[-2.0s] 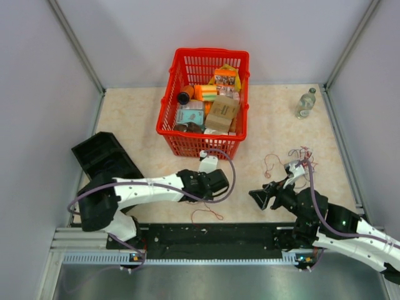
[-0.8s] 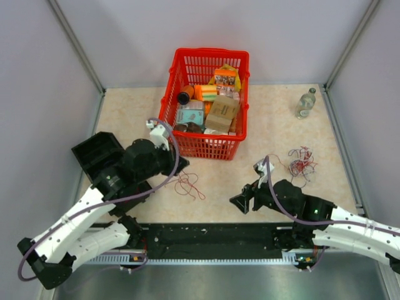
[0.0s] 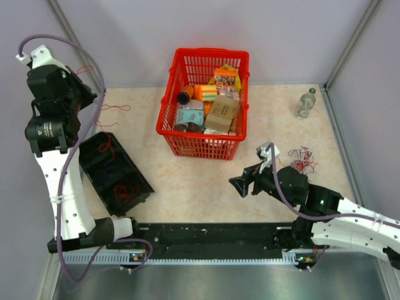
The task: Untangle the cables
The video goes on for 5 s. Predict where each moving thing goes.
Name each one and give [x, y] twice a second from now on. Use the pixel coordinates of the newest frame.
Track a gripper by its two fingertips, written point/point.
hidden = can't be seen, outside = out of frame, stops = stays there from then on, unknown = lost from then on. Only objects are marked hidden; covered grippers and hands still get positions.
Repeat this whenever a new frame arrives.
red cable: [104, 116] [96, 107] [83, 104] [91, 113] [100, 143] [101, 136] [103, 136] [110, 157] [120, 182] [125, 193] [126, 193]
robot's left gripper: [88, 88]/[88, 88] [66, 78]/[66, 78] [57, 68]/[57, 68] [50, 88]/[50, 88] [87, 117]/[87, 117] [70, 101]/[70, 101] [75, 106]/[75, 106] [88, 128]/[88, 128] [108, 175]/[108, 175] [118, 193]/[118, 193] [110, 199]/[118, 177]
robot's right gripper: [230, 178]/[244, 169] [240, 161]/[257, 154] [249, 153]/[267, 148] [246, 152]/[263, 146] [244, 153]/[262, 147] stops

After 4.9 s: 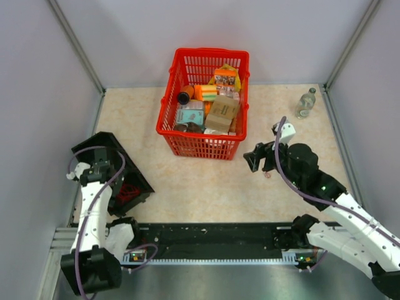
red cable: [285, 164] [285, 164] [285, 164] [283, 144] [281, 127] [268, 163] [274, 154] [267, 157] [243, 155] [221, 146] [211, 157]
tangled bundle of thin cables: hidden [302, 163] [301, 166] [275, 155] [254, 155] [266, 199] [255, 202] [246, 204] [233, 194] [215, 178] [229, 175]
white cable: hidden hidden [301, 166] [275, 155] [254, 152] [266, 198] [255, 201] [246, 203] [233, 194] [215, 178] [229, 175]
robot's left gripper: [111, 201]/[119, 180] [126, 174]/[139, 160] [180, 175]/[191, 180] [206, 178]/[219, 186] [219, 155]/[232, 170] [232, 159]/[245, 173] [251, 145]/[260, 165] [279, 150]/[279, 150] [237, 113]/[237, 113] [224, 111]/[224, 111] [188, 80]/[188, 80]
robot's right gripper: [244, 154]/[261, 148] [257, 158]/[273, 162] [257, 163]/[267, 166] [269, 146]/[269, 147] [300, 105]/[301, 105] [268, 122]/[268, 122] [279, 98]/[279, 97] [279, 101]/[279, 101] [241, 168]/[255, 167] [213, 185]/[227, 175] [209, 174]/[221, 170]

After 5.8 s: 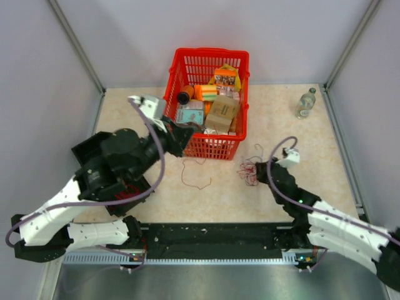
red cable: [195, 174] [203, 183] [208, 188] [207, 187] [205, 186] [203, 186] [202, 187] [201, 188] [202, 189] [199, 193] [195, 199]
tangled bundle of thin cables: [251, 171] [263, 172] [268, 175] [264, 176] [259, 179] [256, 182] stops
white cable: [251, 171] [263, 172] [268, 175] [264, 176] [259, 179] [256, 182] [256, 185] hidden hidden hidden hidden
robot's left gripper: [195, 126]/[195, 126] [201, 163]/[201, 163] [203, 158]/[203, 158] [198, 176]/[206, 180] [182, 199]/[202, 203] [182, 195]/[200, 194] [193, 195]/[198, 195] [195, 191]/[195, 191] [202, 190]/[202, 190] [208, 187]/[208, 187] [200, 186]/[216, 186]
robot's right gripper: [257, 164]/[257, 164] [276, 169]/[277, 170] [275, 170]/[275, 170] [272, 170]/[272, 170] [262, 174]/[262, 174] [259, 175]/[262, 175] [242, 167]/[256, 164] [217, 187]/[227, 183] [217, 184]/[224, 183] [212, 186]/[212, 186] [212, 188]/[212, 188]

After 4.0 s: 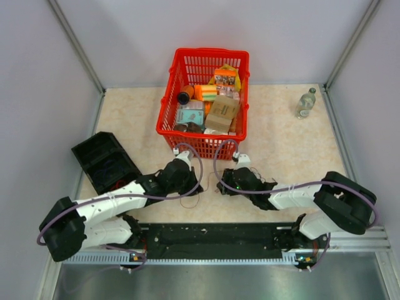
red cable: [202, 189] [199, 193] [195, 199] [191, 203] [191, 204] [195, 206] [196, 215] [193, 217] [188, 210] [156, 148] [143, 161]
robot's left gripper: [202, 190]/[202, 190] [208, 187]/[208, 187] [201, 186]/[216, 186] [189, 195]/[203, 198] [163, 205]/[184, 204] [183, 206]/[199, 204] [194, 203]/[203, 203] [199, 203]/[199, 203] [188, 186]/[188, 186] [135, 144]/[135, 144] [104, 140]/[104, 140]
robot's right gripper: [217, 185]/[225, 183] [212, 186]/[212, 186] [212, 188]/[212, 188] [211, 190]/[211, 190] [209, 193]/[209, 193] [208, 195]/[208, 195] [204, 198]/[204, 198] [203, 198]/[203, 198] [207, 187]/[220, 182] [230, 172]/[246, 167] [232, 170]/[248, 166]

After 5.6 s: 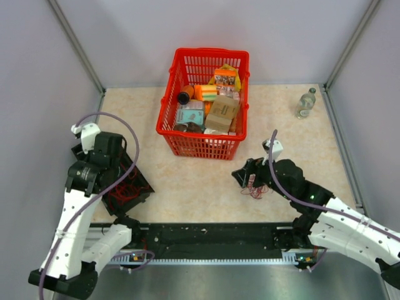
tangled bundle of thin cables: [256, 186] [256, 186] [256, 186] [256, 186] [256, 186] [256, 186] [256, 186] [256, 186] [256, 186] [250, 190] [238, 193]
white cable: [256, 186] [256, 186] [256, 186] [256, 186] [256, 186] [256, 186] [256, 186] [256, 186] [256, 186] [250, 190] [236, 190]
robot's left gripper: [97, 165]/[97, 165] [105, 181]/[105, 181] [118, 202]/[118, 202] [107, 199]/[116, 177] [119, 186]/[135, 169] [120, 186]/[124, 183] [110, 197]/[119, 182] [149, 160]/[165, 152] [219, 179]/[233, 188] [235, 180]/[248, 188] [222, 174]/[233, 180]
robot's right gripper: [233, 172]/[249, 167] [233, 173]/[248, 168] [234, 173]/[250, 168] [234, 174]/[250, 169] [235, 175]/[250, 170] [235, 174]/[250, 170] [245, 172]/[262, 172] [253, 172]/[258, 172] [253, 175]/[258, 175] [253, 185]/[254, 185] [235, 187]/[235, 187]

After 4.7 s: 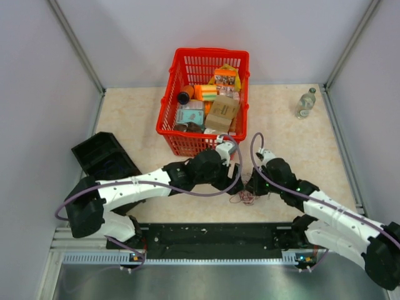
tangled bundle of thin cables: [248, 191] [233, 194] [229, 199] [229, 202] [228, 205] [228, 208] [224, 203] [212, 186] [199, 182] stops
white cable: [248, 191] [231, 189] [225, 195] [224, 198] [223, 200] [222, 202] [218, 197] [207, 178] [195, 146] [165, 121] [131, 100]
robot's left gripper: [229, 179]/[244, 187] [223, 173]/[229, 177] [221, 183]/[226, 190] [223, 182]/[223, 182] [224, 188]/[226, 195] [226, 191]/[226, 192] [222, 186]/[222, 186] [201, 154]/[201, 154] [196, 131]/[196, 131] [120, 86]/[120, 86] [81, 67]/[81, 67]
robot's right gripper: [245, 187]/[245, 187] [233, 190]/[233, 190] [230, 195]/[230, 195] [229, 195]/[229, 195] [228, 198]/[228, 198] [227, 199]/[227, 199] [228, 193]/[229, 192] [227, 191]/[235, 186] [209, 193]/[218, 184] [191, 182]/[205, 173] [190, 181]/[198, 178]

